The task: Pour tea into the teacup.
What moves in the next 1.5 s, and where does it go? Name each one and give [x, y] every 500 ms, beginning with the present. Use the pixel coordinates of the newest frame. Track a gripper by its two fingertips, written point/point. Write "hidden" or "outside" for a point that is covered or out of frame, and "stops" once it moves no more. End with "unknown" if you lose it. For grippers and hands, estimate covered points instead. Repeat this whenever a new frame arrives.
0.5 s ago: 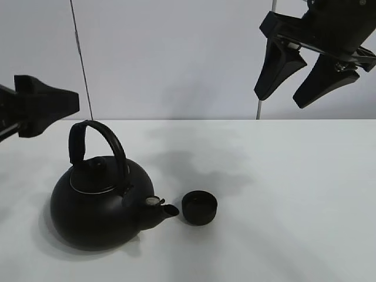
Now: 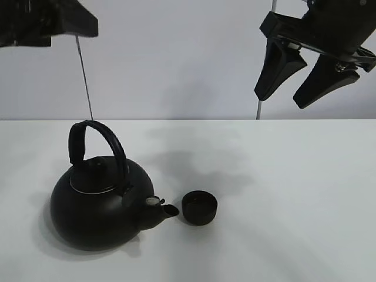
left gripper: [51, 42]/[97, 31] [66, 65]/[116, 51] [88, 89]/[137, 74] [88, 89]/[137, 75]

